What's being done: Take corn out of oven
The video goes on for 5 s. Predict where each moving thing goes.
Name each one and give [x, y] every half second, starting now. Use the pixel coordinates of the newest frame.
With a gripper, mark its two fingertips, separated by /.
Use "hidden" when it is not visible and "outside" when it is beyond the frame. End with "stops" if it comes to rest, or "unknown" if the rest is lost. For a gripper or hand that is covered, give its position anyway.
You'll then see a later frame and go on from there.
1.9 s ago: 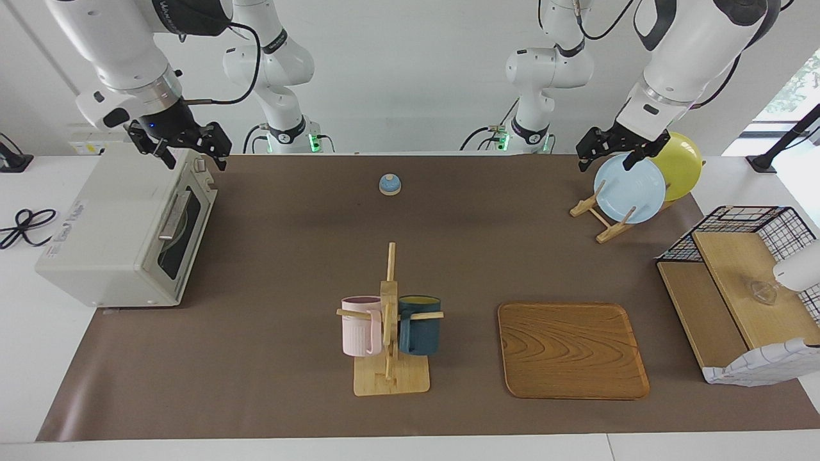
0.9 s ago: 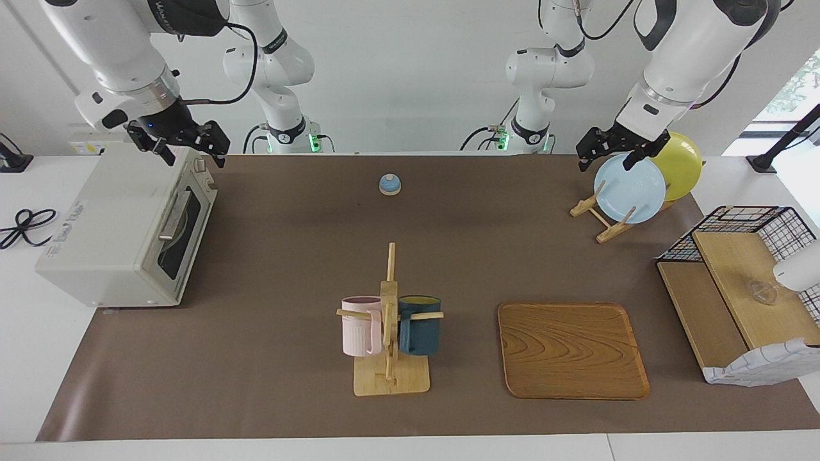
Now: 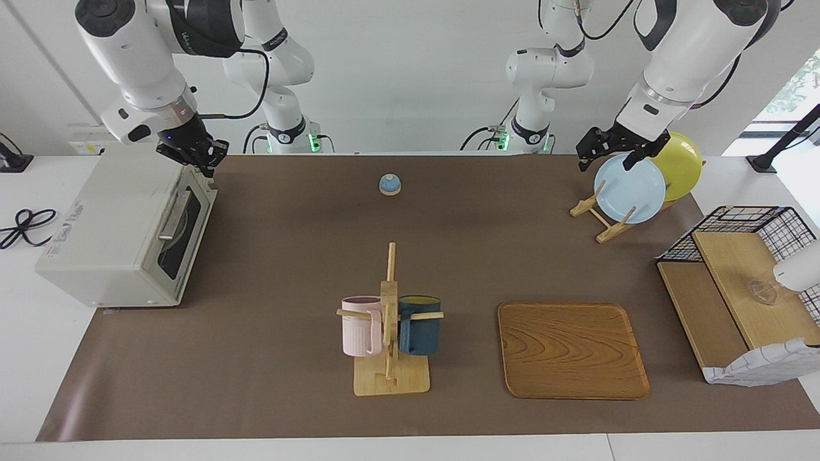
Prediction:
toaster oven door: [179, 236] [179, 236] [179, 236] [180, 236] [181, 236] [185, 236] [197, 238] [217, 245] [223, 249] stops
yellow corn cob: hidden hidden hidden hidden hidden [170, 224] [171, 224] [176, 224] [185, 225] stops
robot's right gripper: [208, 173]/[208, 173] [195, 186]/[195, 186] [180, 193]/[181, 193] [178, 195]/[178, 195] [187, 205]/[187, 205] [189, 206]/[190, 206] [219, 218]/[219, 218] [249, 246]/[249, 246] [257, 255]/[258, 255] [263, 261]/[264, 261] [269, 257]/[283, 256]

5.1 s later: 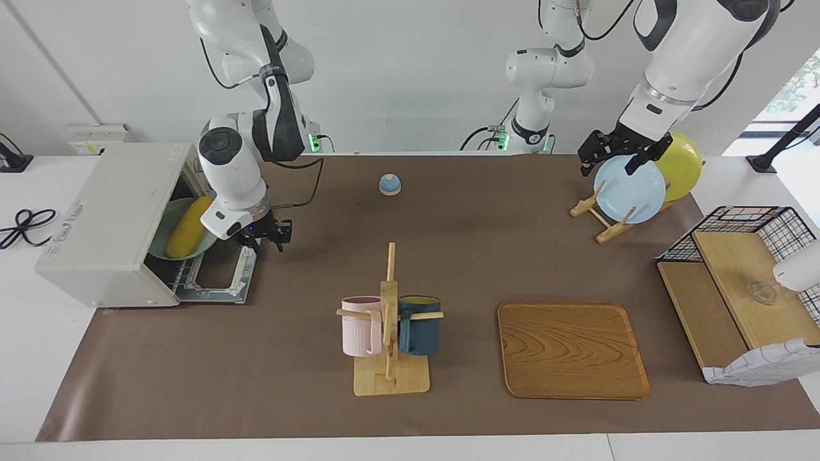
pale green plate: [179, 228] [181, 229] [182, 229] [183, 229] [183, 230] [185, 232] [189, 235] [254, 236] [334, 239] [372, 241] [377, 241]
yellow corn cob: [190, 227] [190, 227] [190, 227] [190, 227] [190, 227] [190, 228] [191, 231] [248, 232] [326, 236] [366, 237] [372, 238]
robot's right gripper: [258, 251]/[279, 250] [234, 234]/[251, 238] [221, 232]/[239, 236] [218, 225]/[239, 231] [211, 229]/[233, 233] [213, 233]/[229, 236] [222, 232]/[224, 232] [283, 231]/[284, 231] [375, 234]/[376, 234] [406, 241]/[407, 241] [405, 240]/[420, 242]

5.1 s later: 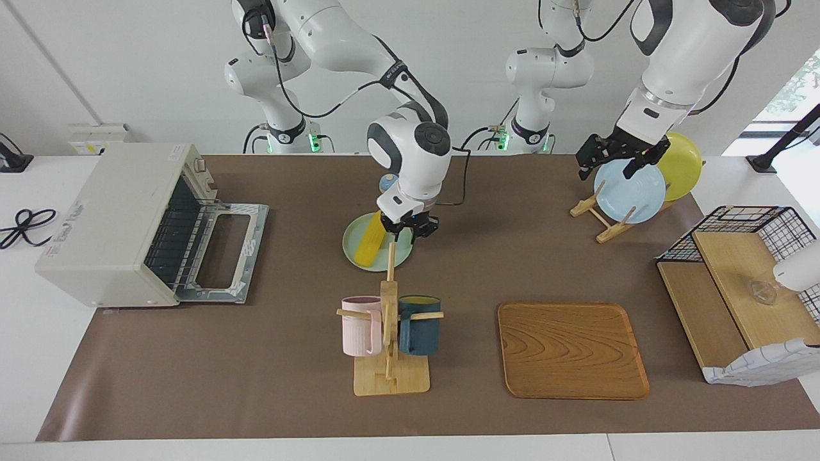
toaster oven door: [224, 252] [224, 252] [224, 252] [224, 252] [224, 251] [196, 237] [179, 236] stops
yellow corn cob: [373, 238] [374, 238] [379, 239] [381, 239] [381, 239] [381, 239] [381, 239] [381, 239] [381, 240] [388, 245] [454, 261]
robot's left gripper: [587, 176]/[628, 173] [567, 178]/[609, 178] [539, 184]/[580, 187] [487, 190]/[526, 195] [409, 208]/[445, 213] [370, 222]/[404, 228] [364, 237]/[398, 243] [364, 238]/[397, 242] [365, 237]/[392, 240] [371, 242]/[390, 243] [442, 257]/[463, 255]
robot's right gripper: [394, 240]/[409, 242] [337, 249]/[338, 249] [284, 255]/[284, 255] [271, 257]/[272, 257] [258, 256]/[258, 256] [209, 222]/[209, 222] [177, 214]/[178, 214] [172, 188]/[175, 188] [161, 170]/[202, 169] [168, 164]/[215, 163] [181, 162]/[228, 161]

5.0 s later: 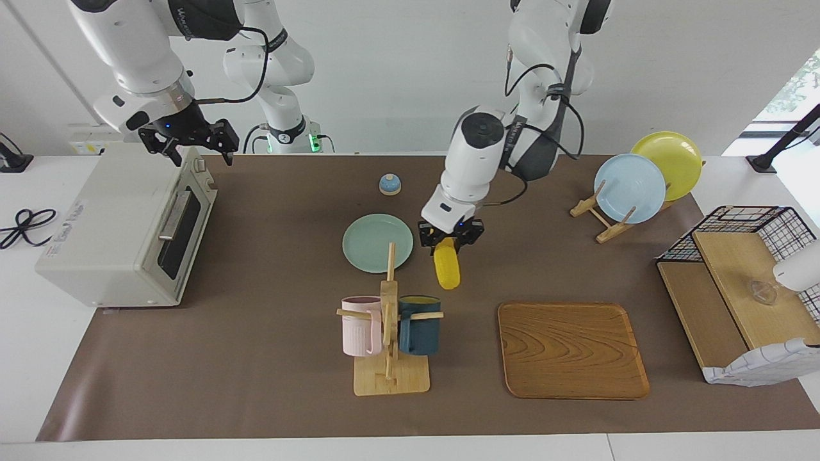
yellow corn cob: [445, 257] [544, 297] [579, 346] [581, 359] stops
robot's left gripper: [433, 254]/[454, 253] [532, 293]/[553, 291] [572, 348]/[593, 345] [568, 358]/[588, 355] [560, 354]/[597, 351] [577, 317]/[616, 314] [585, 227]/[626, 225] [579, 176]/[619, 174] [580, 175]/[622, 172] stops

